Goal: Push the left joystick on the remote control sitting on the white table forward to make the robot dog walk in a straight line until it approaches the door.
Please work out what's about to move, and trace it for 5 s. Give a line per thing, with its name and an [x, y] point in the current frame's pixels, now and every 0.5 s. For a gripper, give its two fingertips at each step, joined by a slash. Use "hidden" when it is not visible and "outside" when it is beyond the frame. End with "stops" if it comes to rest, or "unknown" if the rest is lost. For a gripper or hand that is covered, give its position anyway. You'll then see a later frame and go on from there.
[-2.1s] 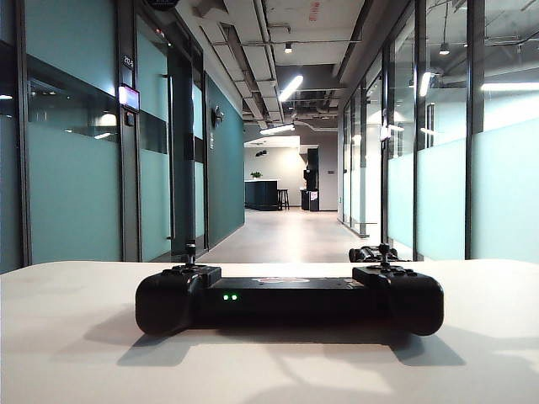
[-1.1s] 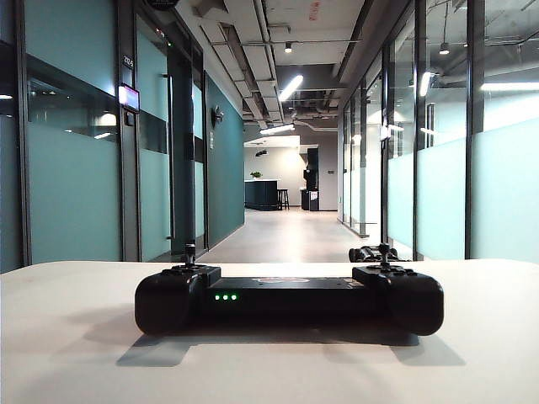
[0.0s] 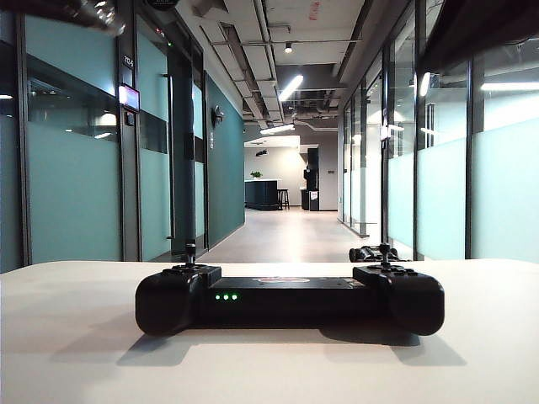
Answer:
black remote control: [290, 299] [290, 299] [290, 299] [290, 299] [290, 299] [290, 299] [290, 299] [290, 299] [293, 295] [292, 287] [306, 285]
robot's left gripper: [121, 28]/[121, 28] [128, 21]/[128, 21] [130, 20]/[130, 20] [131, 20]/[131, 20] [131, 20]/[131, 20] [131, 20]/[131, 20] [131, 22]/[131, 22] [132, 22]/[132, 22] [132, 23]/[132, 23] [171, 70]/[171, 70] [185, 171]/[185, 171]
robot's right gripper: [427, 74]/[428, 74] [403, 152]/[462, 171] [375, 213]/[464, 237] [374, 260]/[466, 278] [367, 291]/[457, 305] [361, 295]/[448, 309] [363, 296]/[445, 309] [361, 314]/[440, 323] [380, 315]/[426, 319] [375, 310]/[423, 319] [395, 308]/[444, 313]

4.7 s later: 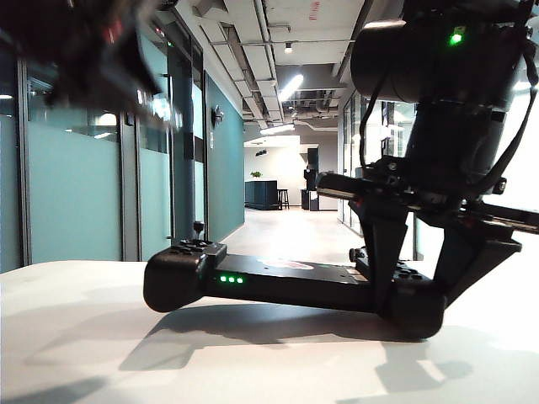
black remote control: [294, 286] [317, 285] [312, 293] stops
black robot dog: [373, 255] [373, 255] [373, 255] [373, 255] [373, 255] [373, 255] [373, 255] [372, 254] [370, 252] [366, 246] [363, 239]
robot's left gripper: [182, 127]/[182, 127] [185, 177]/[185, 177] [208, 195]/[208, 195] [215, 219]/[215, 219] [219, 247]/[219, 247] [223, 256]/[223, 256] [227, 265]/[227, 265] stops
robot's right gripper: [377, 311]/[426, 320] [397, 294]/[444, 297] [395, 311]/[443, 314] stops

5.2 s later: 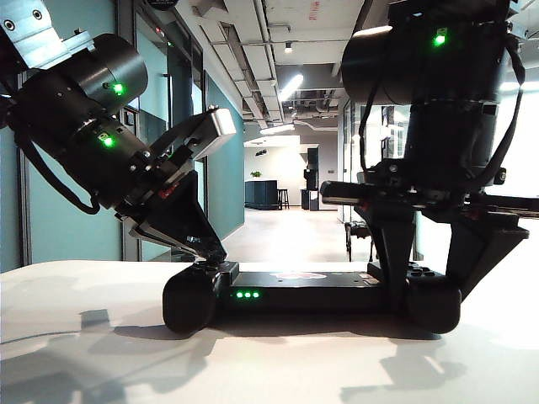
black robot dog: [362, 237] [359, 232] [357, 229] stops
robot's left gripper: [228, 263]/[228, 263] [228, 263]/[228, 263] [220, 178]/[220, 178] [172, 61]/[172, 61] outside outside outside outside [76, 30]/[76, 30] [65, 24]/[65, 24] outside
robot's right gripper: [395, 312]/[444, 316] [395, 312]/[444, 316] [395, 312]/[444, 316] [394, 311]/[442, 315] [383, 309]/[442, 314] [380, 271]/[454, 277] [455, 175]/[455, 175] [446, 54]/[446, 54] [455, 29]/[455, 29] stops

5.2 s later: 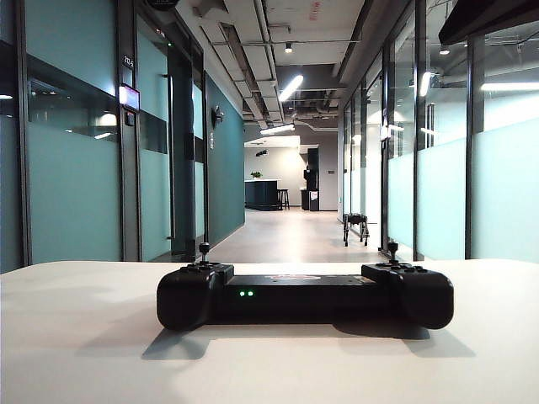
robot's right gripper: [455, 29]/[455, 29] [455, 29]/[455, 29] [455, 29]/[455, 29] [455, 29]/[455, 29] [455, 29]/[455, 29] [536, 46]/[536, 46] outside outside outside outside outside

